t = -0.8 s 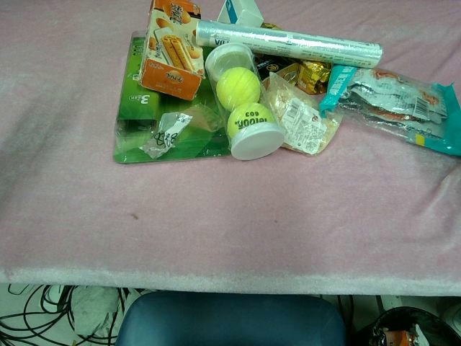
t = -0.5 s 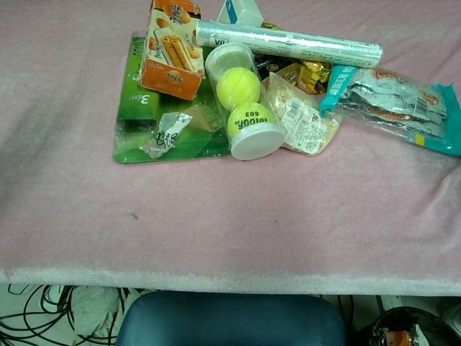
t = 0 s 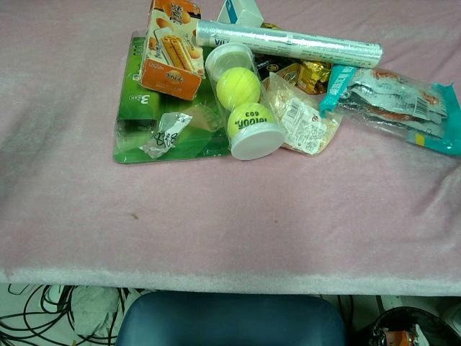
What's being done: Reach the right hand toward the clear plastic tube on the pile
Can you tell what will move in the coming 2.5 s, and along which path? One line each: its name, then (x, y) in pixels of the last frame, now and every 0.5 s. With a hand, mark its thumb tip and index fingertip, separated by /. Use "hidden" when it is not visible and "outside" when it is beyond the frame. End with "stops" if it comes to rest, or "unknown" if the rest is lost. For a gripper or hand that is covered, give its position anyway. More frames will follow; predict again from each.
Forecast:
clear plastic wrap tube: (289, 44) (289, 44) (289, 44) (289, 45) (294, 37) (311, 0)
right robot hand: outside (408, 61)/(460, 30) (371, 56)/(392, 15) (337, 55)/(332, 10) (321, 66)/(313, 40) outside

